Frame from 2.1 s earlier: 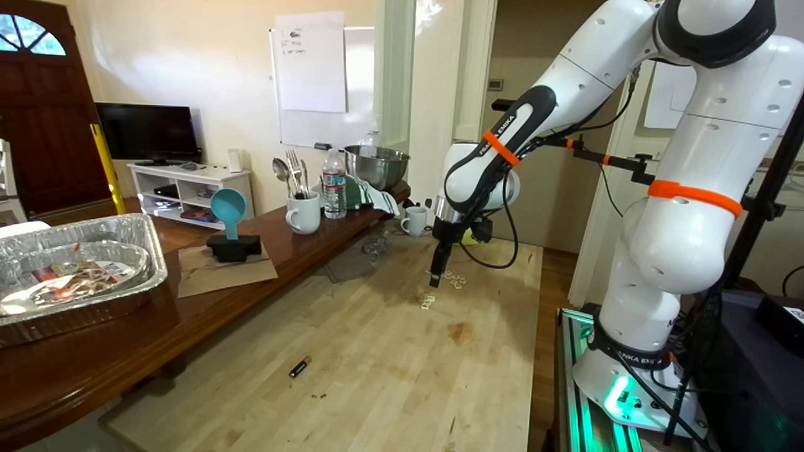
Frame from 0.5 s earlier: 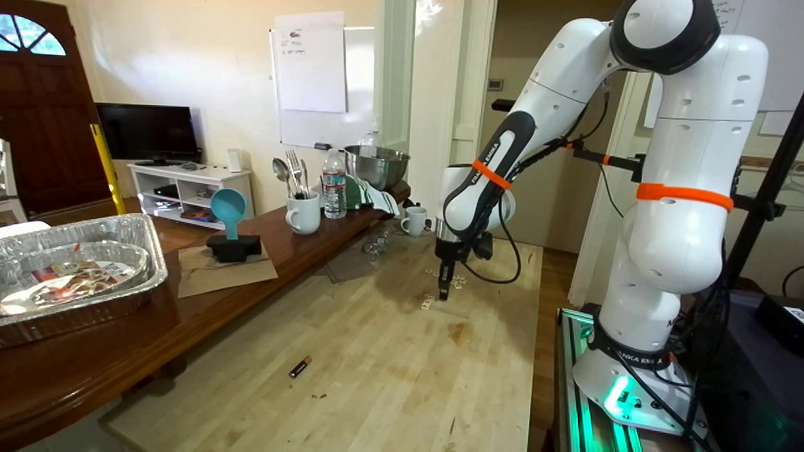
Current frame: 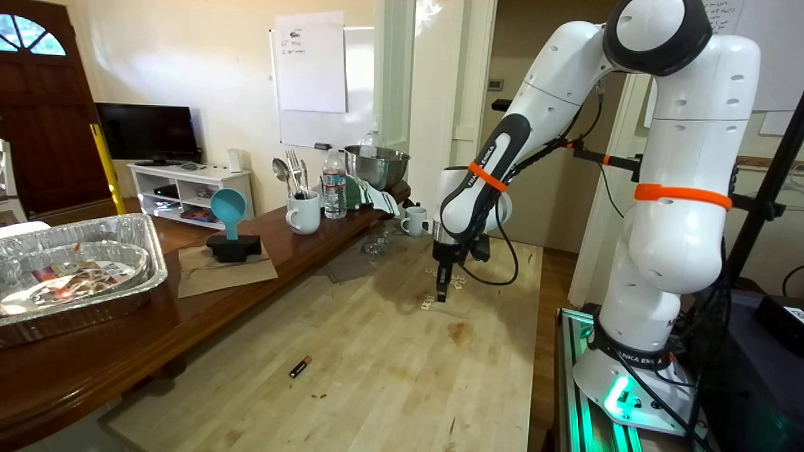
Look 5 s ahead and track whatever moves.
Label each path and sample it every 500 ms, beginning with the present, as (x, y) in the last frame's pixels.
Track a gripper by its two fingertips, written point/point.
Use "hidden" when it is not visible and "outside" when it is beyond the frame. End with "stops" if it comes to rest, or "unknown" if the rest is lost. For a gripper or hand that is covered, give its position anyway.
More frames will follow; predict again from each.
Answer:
gripper: (442, 300)/(442, 300) (439, 300)/(439, 300) (439, 300)/(438, 300) (439, 300)/(438, 300) (438, 300)/(438, 300) (438, 300)/(438, 300) (437, 300)/(437, 300) (434, 300)/(434, 300) (434, 300)/(434, 300) (430, 296)/(430, 297) (424, 295)/(424, 295)

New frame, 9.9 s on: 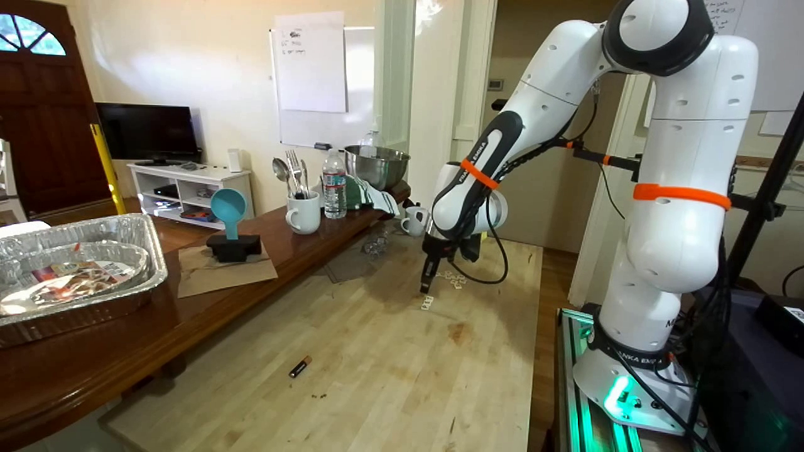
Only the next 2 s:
gripper: (424, 292)/(424, 292) (425, 287)/(424, 289) (431, 282)/(428, 293) (434, 274)/(428, 290) (436, 269)/(429, 285)

